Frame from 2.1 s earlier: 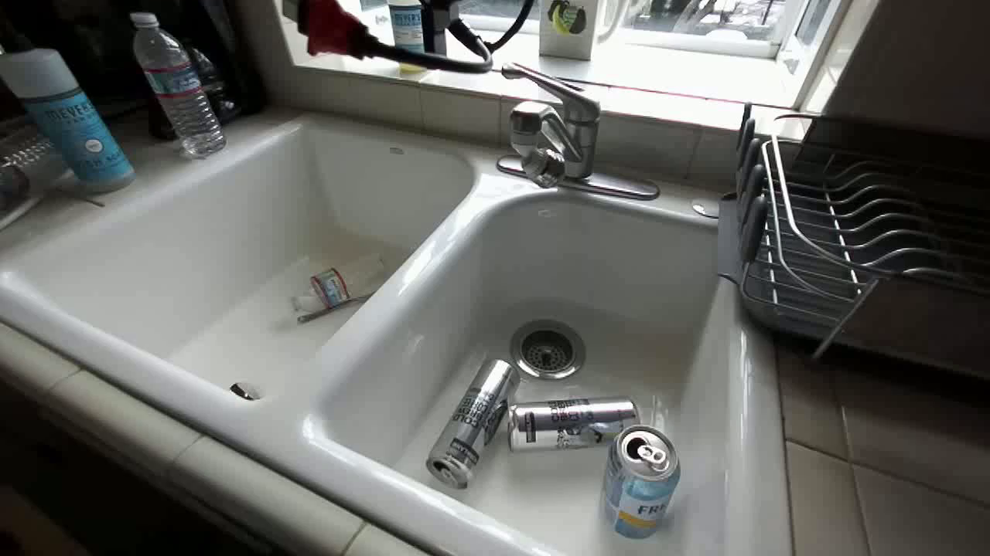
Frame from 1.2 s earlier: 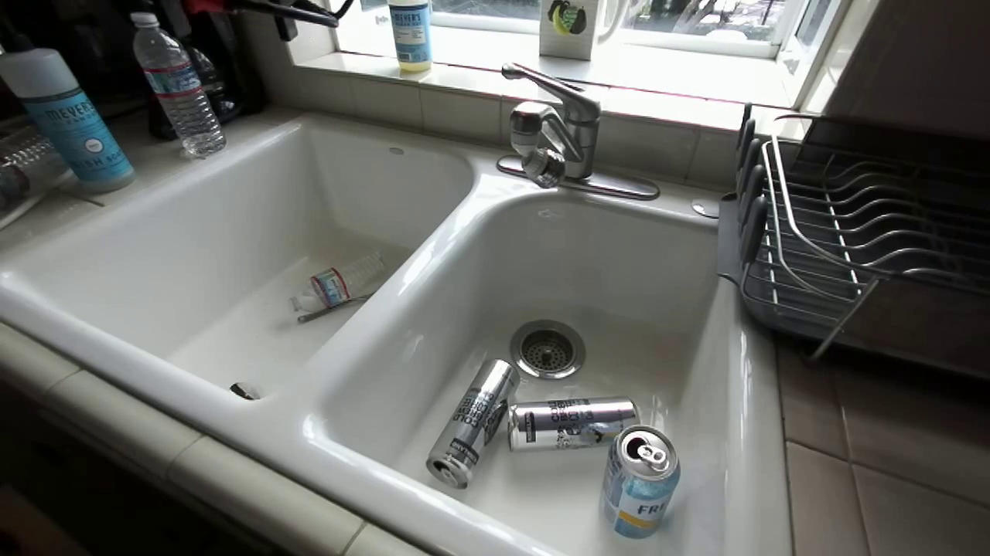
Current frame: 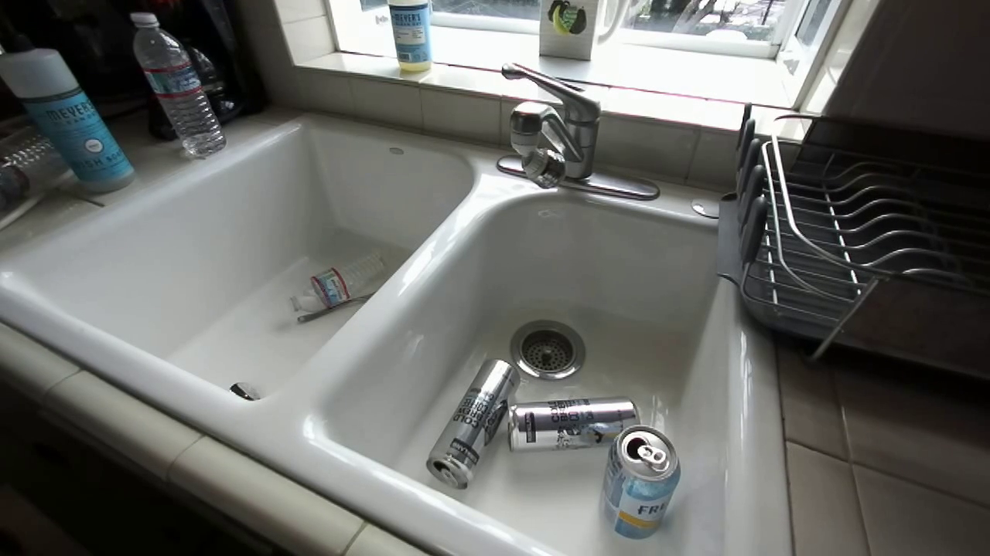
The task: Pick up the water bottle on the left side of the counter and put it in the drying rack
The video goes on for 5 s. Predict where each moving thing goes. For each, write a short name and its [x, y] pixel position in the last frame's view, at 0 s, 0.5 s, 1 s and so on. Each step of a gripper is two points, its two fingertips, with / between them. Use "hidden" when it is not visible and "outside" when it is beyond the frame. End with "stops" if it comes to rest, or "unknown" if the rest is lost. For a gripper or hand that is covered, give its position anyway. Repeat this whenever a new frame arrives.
black robot gripper: outside outside outside [108, 12]/[176, 6] [111, 25]/[179, 15] [114, 28]/[178, 19] [111, 28]/[155, 19] [110, 29]/[153, 20] stops

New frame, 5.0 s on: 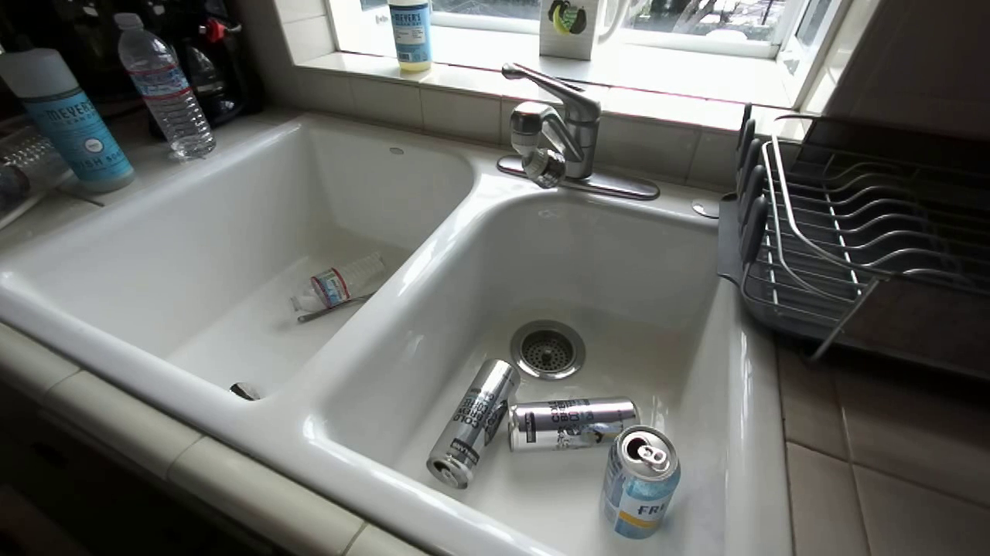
clear plastic water bottle: [166, 93] [164, 90] [148, 44] [208, 5] [286, 0] [360, 0] hidden hidden [978, 0] [985, 0] [988, 39]

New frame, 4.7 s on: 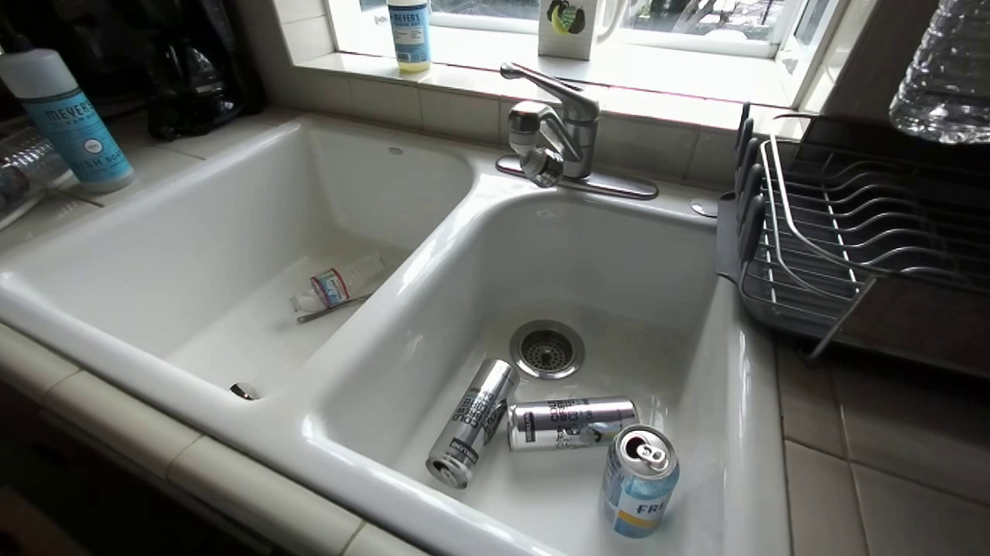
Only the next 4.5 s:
clear plastic water bottle: [988, 0] [988, 72] [963, 104] [925, 122] [897, 136] [888, 157] [881, 168] [877, 176] stops
black robot gripper: outside outside outside outside outside [940, 33]/[988, 50] [909, 51]/[988, 70] [888, 63]/[988, 83] outside outside

